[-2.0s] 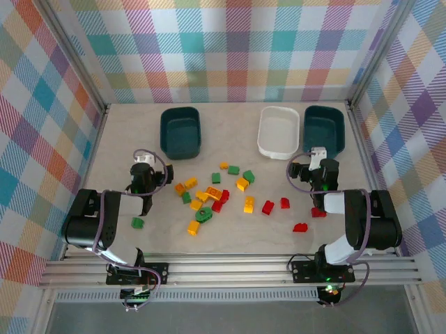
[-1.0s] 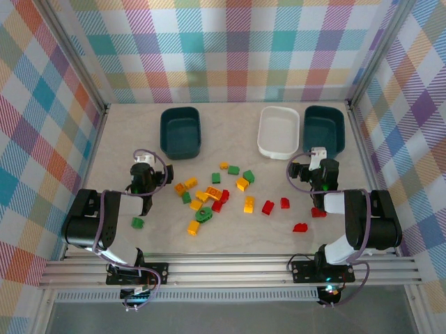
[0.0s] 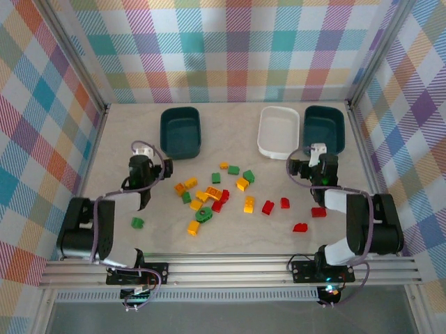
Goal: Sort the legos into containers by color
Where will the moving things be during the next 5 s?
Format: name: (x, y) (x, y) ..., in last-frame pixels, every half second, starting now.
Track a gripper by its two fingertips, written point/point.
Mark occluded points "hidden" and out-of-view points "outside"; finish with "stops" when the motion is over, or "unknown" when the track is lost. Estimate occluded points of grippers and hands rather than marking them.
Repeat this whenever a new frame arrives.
green lego brick: (137, 223) (137, 223) (137, 223) (137, 223) (137, 223) (138, 223) (138, 220) (148, 171) (161, 147) (175, 140) (184, 135)
robot's left gripper: (142, 162)/(166, 160) (114, 165)/(128, 144) (126, 223)/(134, 197) (132, 227)/(137, 208) (134, 230)/(139, 214) (134, 231)/(137, 217) (134, 225)/(136, 216) (137, 186)/(140, 178) (168, 135)/(174, 130) (173, 134)/(190, 121) (158, 141)/(179, 129)
robot's right gripper: (293, 159)/(316, 159) (295, 132)/(315, 141) (278, 168)/(295, 176) (275, 169)/(291, 177) (274, 169)/(289, 177) (273, 170)/(289, 177) (273, 170)/(288, 177) (273, 169)/(288, 176) (276, 173)/(292, 180) (287, 129)/(310, 135) (292, 134)/(305, 135)

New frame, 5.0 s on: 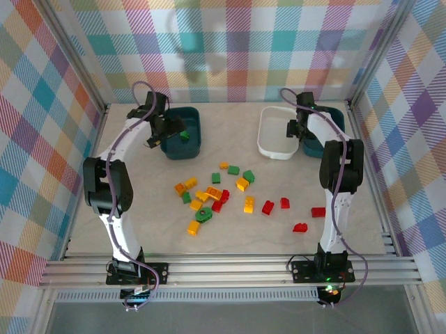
white container: (279, 132) (268, 133) (238, 133) (231, 133) (224, 134) (220, 134) stops
dark teal container: (323, 132) (308, 132) (277, 130) (270, 129) (263, 128) (260, 129) stops
robot's left gripper: (158, 140)/(179, 129) (152, 144)/(171, 135) (162, 144)/(178, 141) (166, 143)/(181, 141) (163, 138)/(180, 137) (160, 145)/(179, 141) (162, 160)/(183, 152) (179, 188)/(199, 183) (173, 189)/(194, 184) (170, 191)/(191, 185) (171, 194)/(192, 188)
robot's right gripper: (292, 134)/(306, 135) (288, 138)/(291, 138) (254, 133)/(257, 133) (248, 133)/(251, 134) (242, 137)/(244, 137) (238, 138)/(241, 138) (235, 138)/(248, 140) (243, 183)/(256, 182) (240, 203)/(252, 202) (241, 202)/(253, 201) (243, 200)/(249, 199)

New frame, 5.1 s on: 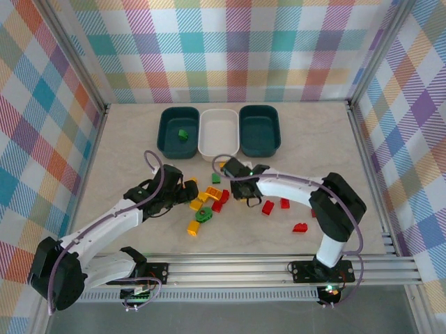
yellow lego brick: (243, 195) hidden (224, 148) stops
red lego brick: (268, 207) (268, 207) (268, 207) (268, 207) (267, 207) (263, 204) hidden (253, 142) stops
robot's left gripper: (171, 195)/(192, 189) (174, 197)/(195, 191) (174, 194)/(197, 188) (176, 195)/(197, 188) (178, 196)/(200, 190) (174, 197)/(196, 191) (172, 196)/(194, 187) (173, 196)/(195, 187) (159, 185)/(182, 174) (169, 195)/(190, 184) (165, 193)/(187, 182)
robot's right gripper: (241, 191)/(247, 190) (230, 136)/(237, 137) (226, 134)/(237, 134) (259, 197)/(278, 199) (256, 204)/(274, 207) (258, 194)/(264, 194) (254, 135)/(261, 135) (253, 126)/(265, 127) (275, 192)/(294, 193) (278, 200)/(290, 201) (279, 199)/(285, 200)

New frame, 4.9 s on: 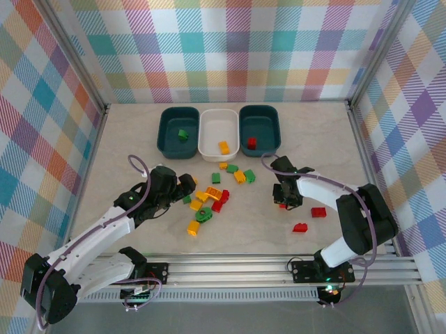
green lego brick: (183, 134) (183, 134) (183, 134) (183, 134) (183, 134) (183, 134) hidden (181, 141) (180, 150) stops
small red lego brick: (284, 203) hidden hidden (265, 142) stops
green lego brick: (186, 198) (186, 198) (186, 198) (186, 198) hidden hidden hidden hidden (189, 143) stops
robot's left gripper: (167, 194)/(189, 182) (160, 191)/(182, 179) (172, 200)/(193, 191) (175, 200)/(192, 193) (178, 198)/(189, 195) (182, 194)/(188, 192) (183, 153)/(189, 151) (179, 134)/(184, 131) (176, 142)/(191, 133) (150, 160)/(167, 147) (147, 193)/(163, 179)
robot's right gripper: (280, 200)/(286, 201) (274, 176)/(280, 177) (263, 133)/(270, 133) (263, 138)/(277, 140) (267, 169)/(281, 171) (266, 180)/(278, 182) (266, 177)/(279, 180) (259, 180)/(273, 182) (242, 180)/(256, 178) (212, 192)/(224, 185) (212, 196)/(223, 189)

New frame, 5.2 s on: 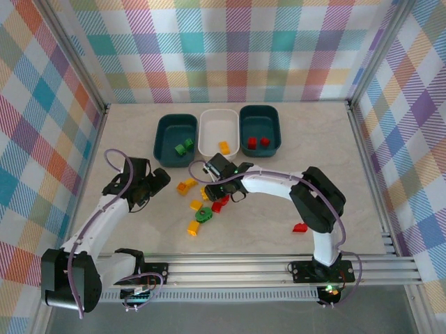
dark teal container: (176, 141) (176, 141) (179, 138) (182, 134) stops
red lego brick: hidden hidden hidden hidden (318, 212) (318, 212) (318, 212) (318, 212) (316, 211) hidden (260, 136)
robot's left gripper: (147, 193)/(164, 179) (149, 174)/(165, 159) (157, 153)/(173, 140) (163, 153)/(178, 140) (156, 168)/(171, 152) (194, 185)/(213, 176) (202, 190)/(222, 183) (200, 187)/(221, 180) (198, 186)/(219, 179) (183, 176)/(203, 165) (179, 180)/(199, 167)
robot's right gripper: (211, 193)/(221, 187) (214, 192)/(220, 188) (214, 170)/(220, 167) (219, 133)/(225, 132) (218, 137)/(230, 134) (291, 163)/(312, 169) (305, 196)/(322, 212) (309, 202)/(321, 220) (314, 208)/(318, 214) (272, 150)/(277, 153) (259, 132)/(266, 134)

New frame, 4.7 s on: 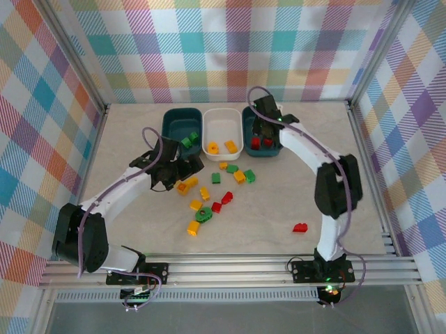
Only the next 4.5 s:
orange-yellow square lego brick: (183, 189) (183, 189) (183, 189) (183, 189) (183, 189) hidden hidden (217, 136) stops
robot's left gripper: (179, 180)/(199, 167) (177, 179)/(198, 167) (173, 189)/(191, 176) (179, 194)/(189, 182) (180, 192)/(187, 184) (182, 185)/(188, 179) (213, 129)/(219, 125) (217, 133)/(229, 130) (196, 154)/(215, 148) (183, 177)/(201, 171)
robot's right gripper: (260, 127)/(266, 129) (256, 130)/(269, 132) (253, 139)/(269, 140) (259, 166)/(273, 167) (258, 163)/(271, 165) (258, 163)/(271, 165) (265, 167)/(278, 169) stops

